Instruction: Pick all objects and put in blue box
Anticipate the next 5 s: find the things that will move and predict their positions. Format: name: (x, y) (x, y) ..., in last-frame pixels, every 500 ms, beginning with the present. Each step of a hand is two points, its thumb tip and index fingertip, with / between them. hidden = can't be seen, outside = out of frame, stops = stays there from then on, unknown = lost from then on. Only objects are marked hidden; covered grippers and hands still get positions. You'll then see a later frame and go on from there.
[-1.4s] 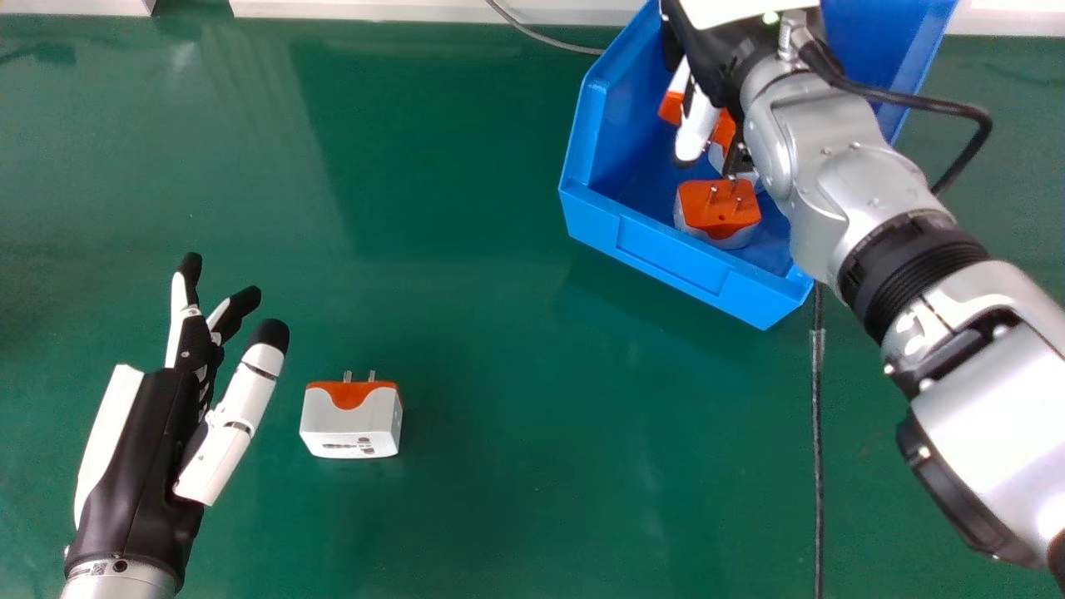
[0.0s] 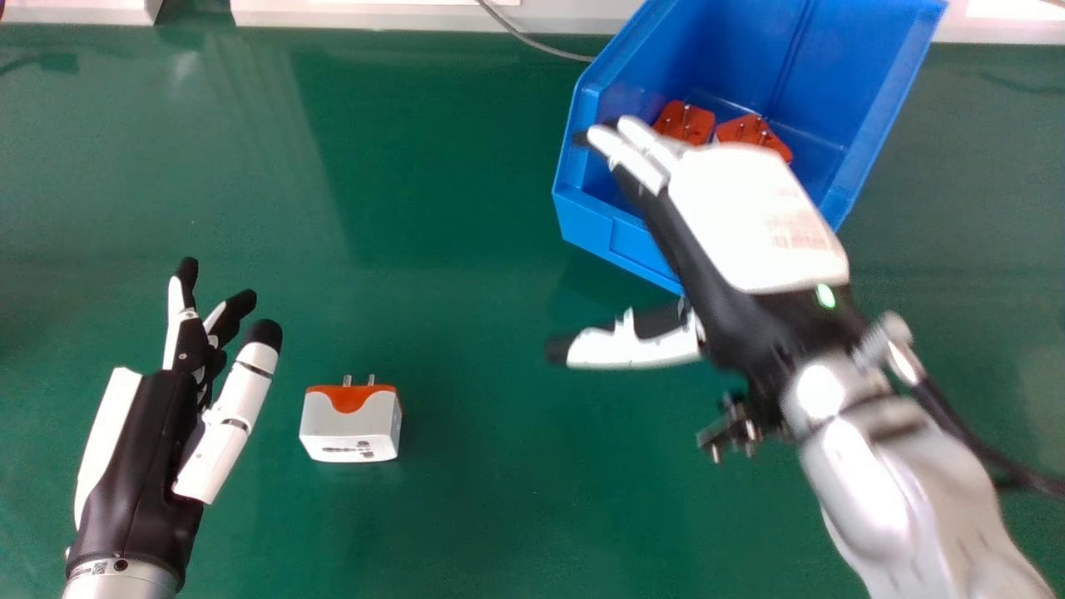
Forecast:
white and orange plug adapter: (351, 421) (350, 422) (349, 423) (348, 424) (348, 424) (348, 424) (348, 425) (349, 428) (364, 419) (384, 378) (481, 276)
left robot hand: (270, 328)/(188, 265) (257, 324)/(177, 259) (243, 321)/(165, 254) (234, 317)/(157, 249) (243, 316)/(163, 247) (257, 316)/(172, 244) (269, 314)/(180, 241) (273, 316)/(185, 243) (266, 313)/(176, 240) (240, 310)/(158, 241) (235, 313)/(160, 248)
right robot hand: (553, 351)/(579, 138) (482, 415)/(474, 214) (411, 479)/(370, 289) (357, 526)/(290, 352) (369, 509)/(307, 362) (369, 508)/(311, 370) (373, 501)/(312, 379) (389, 484)/(323, 383) (399, 476)/(343, 376) (414, 441)/(366, 334) (498, 348)/(468, 228)

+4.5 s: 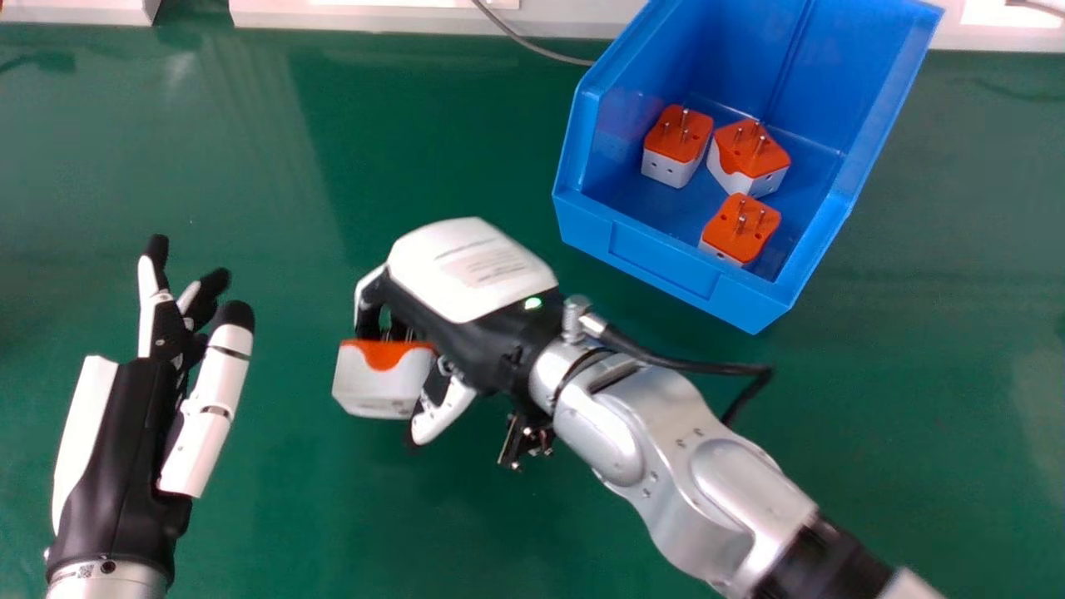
white and orange plug adapter: (384, 378) (481, 276) (643, 164) (742, 88) (732, 107) (715, 127) (710, 146) (733, 173) stops
white and orange plug adapter: (749, 158) (749, 158) hidden (754, 151) (754, 151) hidden hidden hidden hidden (795, 138) (791, 141)
left robot hand: (240, 310)/(158, 241) (235, 313)/(160, 248) (232, 316)/(156, 252) (229, 312)/(152, 248) (231, 312)/(154, 248) (235, 314)/(157, 248) (238, 314)/(160, 247) (239, 314)/(163, 249) (236, 328)/(162, 269) (234, 342)/(162, 289) (232, 340)/(155, 286)
right robot hand: (414, 441)/(366, 334) (498, 348)/(468, 228) (650, 237)/(642, 116) (734, 151)/(751, 44) (731, 161)/(736, 60) (717, 181)/(717, 80) (692, 185)/(703, 86) (626, 167)/(682, 68) (601, 242)/(664, 116) (576, 318)/(646, 163) (585, 361)/(625, 223)

